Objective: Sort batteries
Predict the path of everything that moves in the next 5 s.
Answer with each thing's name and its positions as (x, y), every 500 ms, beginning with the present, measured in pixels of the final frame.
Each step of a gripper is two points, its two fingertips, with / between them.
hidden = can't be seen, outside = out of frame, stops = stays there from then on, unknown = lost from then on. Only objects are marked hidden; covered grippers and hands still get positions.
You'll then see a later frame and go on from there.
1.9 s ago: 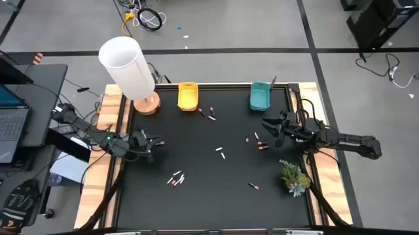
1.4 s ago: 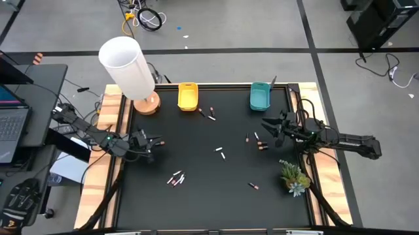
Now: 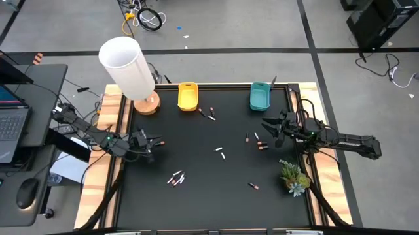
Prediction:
left gripper: (162, 136)/(159, 140) (163, 137)/(161, 141) (164, 138)/(163, 142) (163, 135)/(163, 139) (161, 130)/(164, 135) (162, 129)/(165, 134) (167, 133)/(170, 137) (172, 134)/(174, 139) (178, 136)/(179, 141) (191, 140)/(189, 146) (210, 141)/(211, 147)
right gripper: (263, 119)/(262, 124) (264, 116)/(263, 121) (266, 113)/(264, 118) (259, 118)/(258, 124) (251, 125)/(251, 133) (238, 129)/(239, 137) (227, 130)/(228, 139) (227, 136)/(228, 145) (226, 142)/(229, 151) (227, 145)/(231, 155) (228, 144)/(232, 155)

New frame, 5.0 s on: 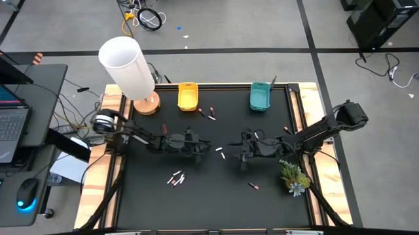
white battery: (219, 149) (219, 149) (219, 149) (219, 149) (218, 149) (217, 149) (217, 149) hidden hidden hidden (195, 99)
white battery: (223, 155) (223, 155) (223, 155) (223, 155) (232, 144) (244, 129) (254, 116) (256, 115) (258, 113) stops
left gripper: (210, 141)/(211, 147) (219, 137)/(218, 149) (219, 140)/(218, 152) (220, 144)/(219, 155) (219, 145)/(218, 155) (218, 147)/(217, 153) (216, 144)/(215, 148) (208, 128)/(208, 132) (200, 112)/(200, 115) (195, 102)/(197, 106) (206, 117)/(208, 127)
right gripper: (228, 144)/(232, 155) (236, 140)/(235, 149) (234, 141)/(234, 151) (233, 143)/(233, 152) (234, 141)/(234, 150) (236, 138)/(235, 146) (238, 135)/(236, 143) stops

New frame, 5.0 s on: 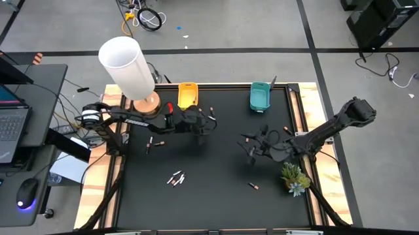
white battery: hidden hidden hidden hidden (256, 136) hidden hidden hidden (228, 130) (221, 130) (216, 130)
left gripper: (206, 117)/(208, 127) (213, 114)/(213, 123) (213, 117)/(211, 124) (214, 125)/(212, 133) (215, 133)/(213, 141) (211, 133)/(209, 142) (209, 133)/(207, 142) (211, 134)/(210, 143) (214, 136)/(213, 143) (217, 132)/(218, 140) (219, 129)/(220, 135)
right gripper: (240, 134)/(237, 142) (236, 134)/(234, 142) (236, 136)/(234, 144) (244, 134)/(243, 142) (251, 132)/(251, 140) (253, 133)/(253, 138) (249, 133)/(249, 136) (239, 131)/(239, 134) (229, 130)/(229, 132) (221, 130)/(221, 132) (216, 130)/(216, 133)

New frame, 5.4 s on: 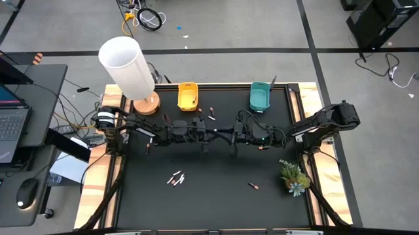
white battery: (215, 130) (213, 118) hidden hidden hidden (192, 102) stops
left gripper: (217, 129)/(218, 132) (213, 117)/(214, 119) (194, 98)/(196, 101) (199, 108)/(200, 113) (204, 118)/(204, 125) (208, 127)/(207, 135) (208, 130)/(207, 138) stops
right gripper: (215, 129)/(215, 133) (226, 125)/(224, 131) (225, 134)/(223, 140) (228, 134)/(226, 140) (231, 134)/(229, 141) (235, 135)/(232, 141) (240, 135)/(238, 141) (245, 136)/(244, 140) (251, 123)/(250, 128) (257, 111)/(255, 115) (263, 99)/(261, 102)

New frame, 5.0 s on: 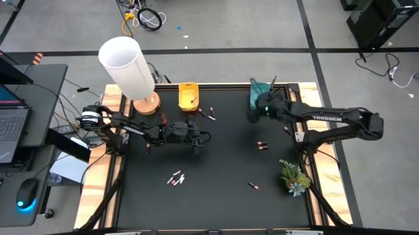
left gripper: (208, 133)/(206, 141) (208, 133)/(206, 141) (208, 133)/(206, 141) (208, 133)/(206, 141) (208, 133)/(206, 141) (208, 133)/(206, 141) (208, 132)/(206, 141) (204, 128)/(204, 136) (196, 122)/(197, 131) (186, 123)/(188, 131) (178, 123)/(180, 131)
right gripper: (263, 99)/(261, 102) (263, 101)/(260, 104) (263, 104)/(259, 108) (261, 111)/(257, 116) (260, 110)/(258, 116) (259, 110)/(258, 114) (257, 111)/(257, 115) (245, 115)/(245, 118) (219, 113)/(219, 115) (192, 100)/(191, 103) (188, 96)/(187, 99)

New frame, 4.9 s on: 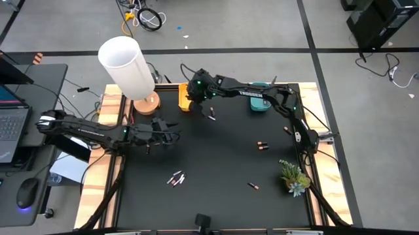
left gripper: (179, 123)/(181, 131) (177, 121)/(179, 128) (174, 118)/(177, 125) (176, 120)/(179, 127) (183, 123)/(185, 131) (189, 127)/(191, 135) (194, 131)/(194, 139) (194, 138)/(191, 147) (185, 155)/(181, 163) (180, 169)/(174, 177) (181, 173)/(174, 181)
right gripper: (187, 96)/(187, 99) (189, 96)/(188, 101) (190, 96)/(189, 103) (198, 108)/(198, 115) (210, 127)/(211, 134) (218, 141)/(218, 147) (221, 150)/(222, 157) (220, 147)/(221, 154) (218, 153)/(220, 161) (218, 163)/(222, 171) (218, 167)/(225, 177)

